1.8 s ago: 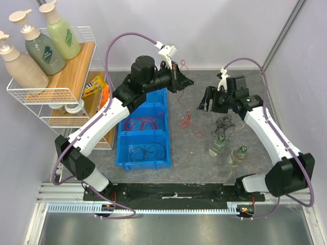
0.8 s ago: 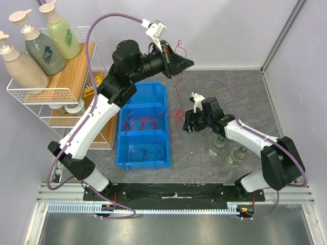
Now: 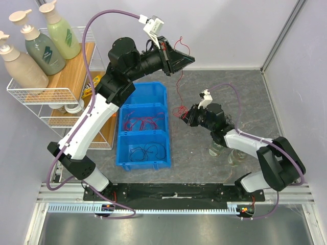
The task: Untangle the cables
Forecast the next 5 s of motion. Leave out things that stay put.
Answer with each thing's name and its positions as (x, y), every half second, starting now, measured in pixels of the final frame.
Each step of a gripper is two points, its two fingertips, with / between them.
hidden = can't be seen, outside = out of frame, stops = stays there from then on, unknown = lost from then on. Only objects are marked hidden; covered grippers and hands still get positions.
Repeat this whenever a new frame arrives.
red cable: (180, 87) (172, 77) (162, 83) (152, 89) (144, 105) (138, 119) (140, 122) stops
thin red cable: (180, 113) (184, 113) (189, 113) (193, 113) (194, 107) (193, 100) (176, 98) (155, 112) (145, 120) stops
robot's left gripper: (194, 58)/(194, 58) (175, 47)/(175, 47) (115, 25)/(115, 25) (153, 43)/(153, 43) (153, 73)/(153, 73) (148, 93)/(148, 93) (137, 107)/(148, 108) (128, 99)/(139, 101) (139, 97)/(149, 101) (151, 101)/(160, 105) (154, 101)/(163, 105)
robot's right gripper: (180, 116)/(181, 116) (193, 113)/(193, 113) (215, 110)/(215, 110) (202, 106)/(202, 106) (204, 93)/(204, 93) (205, 87)/(205, 87) (185, 82)/(185, 82) (155, 105)/(155, 105) (173, 102)/(185, 98) (222, 115)/(234, 119) (229, 127)/(230, 128)

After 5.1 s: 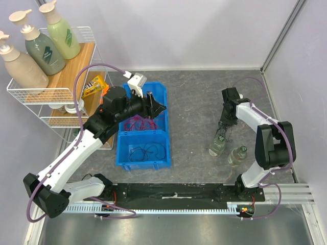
black cable: (224, 130) (205, 112) (198, 112) (194, 114) (192, 116) (196, 120) (187, 101) (182, 99) (192, 97) (181, 101) (183, 101)
black cable: (223, 128) (204, 110) (196, 110) (192, 112) (190, 116) (192, 121) (183, 103) (180, 102) (189, 100) (171, 103) (176, 102)
thin black cable: (223, 128) (204, 110) (196, 110) (192, 112) (190, 116) (192, 121) (183, 103) (180, 102) (189, 100) (171, 103) (176, 102)
robot's left gripper: (157, 103)/(165, 107) (174, 108)/(180, 110) (184, 112)/(190, 113) (196, 111)/(201, 114) (197, 110)/(205, 113) (197, 110)/(197, 110) (191, 88)/(191, 88) (192, 87)/(192, 87) (193, 82)/(193, 82) (185, 74)/(185, 74) (190, 78)/(190, 78)
robot's right gripper: (226, 125)/(226, 125) (200, 101)/(200, 101) (194, 100)/(194, 100) (193, 99)/(193, 99) (191, 100)/(191, 100) (193, 100)/(200, 100) (202, 116)/(215, 116) (187, 119)/(198, 115) (202, 111)/(202, 111) (201, 111)/(209, 112) (200, 103)/(209, 99)

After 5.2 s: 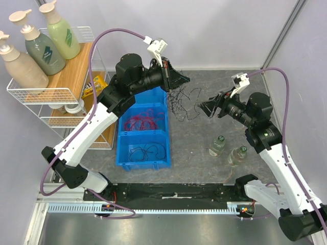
black cable: (184, 101) (190, 93) (173, 99) (165, 101) (177, 91) (176, 96) (185, 92) (184, 97) (181, 101) stops
black cable: (177, 102) (187, 94) (171, 112) (158, 120) (172, 101) (169, 106) (182, 99) (177, 105) (172, 113) stops
thin black cable: (177, 102) (187, 94) (172, 112) (158, 120) (172, 101) (169, 106) (182, 99) (177, 105) (172, 113) stops
robot's left gripper: (190, 79)/(190, 79) (190, 80)/(190, 80) (170, 78)/(170, 78) (170, 72)/(170, 72) (175, 67)/(175, 67) (186, 68)/(186, 68) (190, 67)/(190, 67) stops
robot's right gripper: (198, 103)/(208, 99) (194, 103)/(199, 102) (224, 101)/(226, 101) (212, 102)/(220, 103) (182, 102)/(190, 96) (168, 104)/(176, 99) (177, 96)/(187, 93) (183, 97)/(192, 95) (173, 103)/(180, 99) (171, 109)/(178, 103) (173, 104)/(173, 104)

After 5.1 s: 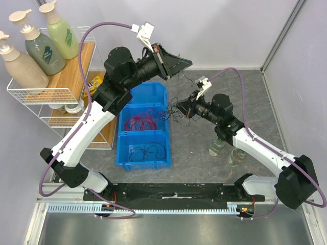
black cable: (182, 100) (184, 90) (166, 92) (149, 94) (157, 97) (162, 94) (166, 86) (173, 73) (186, 82) (173, 71) (165, 69)
black cable: (172, 112) (190, 114) (180, 118) (169, 121) (172, 123) (175, 129) (189, 128) (221, 116) (229, 120) (224, 116) (220, 117)
thin black cable: (172, 112) (190, 114) (180, 118) (169, 121) (172, 123) (175, 129) (189, 128) (221, 116) (229, 120) (224, 116) (220, 117)
robot's left gripper: (192, 62)/(192, 62) (164, 40)/(164, 40) (150, 40)/(150, 40) (133, 32)/(133, 32) (140, 32)/(140, 32) (143, 23)/(143, 23) (143, 22)/(143, 22) (116, 22)/(116, 22) (146, 26)/(146, 26) (116, 13)/(116, 13) (144, 24)/(144, 24)
robot's right gripper: (174, 104)/(174, 104) (211, 111)/(212, 111) (221, 114)/(232, 118) (222, 112)/(233, 117) (181, 115)/(192, 109) (160, 123)/(170, 113) (185, 98)/(188, 98) (223, 103)/(226, 104) (230, 109)/(234, 110) (234, 105)/(234, 105) (236, 88)/(245, 92)

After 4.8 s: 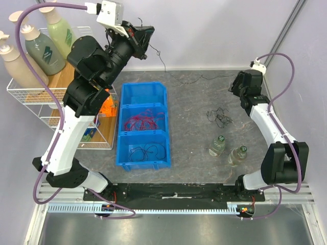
black cable: (181, 73) (146, 64) (164, 62) (156, 59) (157, 59) (162, 59) (164, 45) (157, 66) (152, 85) (151, 89) (150, 92)
robot's left gripper: (152, 26)/(152, 26) (122, 13)/(122, 13) (155, 6)/(155, 6) outside outside outside (138, 0)/(138, 0) (139, 43)/(139, 43) (136, 63)/(136, 63) (134, 72)/(134, 72) (126, 73)/(126, 73)
robot's right gripper: (233, 86)/(240, 89) (224, 89)/(233, 93) (200, 93)/(209, 94) (170, 100)/(181, 94) (150, 113)/(158, 105) (152, 105)/(152, 105) (149, 61)/(149, 61) (146, 86)/(146, 86) (148, 98)/(154, 97) (183, 81)/(193, 80) (191, 92)/(201, 92)

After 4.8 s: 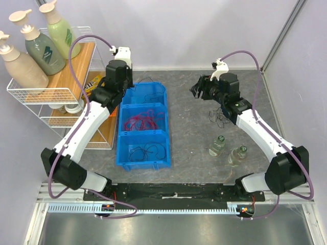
black cable: (150, 91) (149, 93) (145, 97) stops
black cable: (221, 117) (221, 117) (221, 117) (221, 117) (221, 117) (219, 115) (208, 97) (196, 89) (191, 91) (192, 100) (188, 112)
thin black cable: (221, 117) (221, 117) (221, 117) (221, 117) (221, 117) (219, 114) (209, 96) (198, 86) (194, 86) (199, 90) (210, 90)
robot's left gripper: (127, 76)/(127, 76) (136, 76)/(136, 76) (152, 88)/(152, 88) (139, 90)/(152, 89) (155, 81)/(165, 81) (178, 100)/(185, 102) (182, 95)/(191, 99) (184, 93)/(192, 97) (192, 101)/(193, 101) (186, 114)/(186, 114) (180, 125)/(180, 125)
robot's right gripper: (191, 89)/(201, 88) (195, 92)/(206, 91) (198, 93)/(209, 93) (210, 97)/(224, 99) (231, 109)/(242, 114) (227, 118)/(234, 121) (219, 104)/(219, 104) (201, 83)/(201, 83) (200, 80)/(200, 80) (212, 73)/(212, 73) (231, 70)/(231, 70)

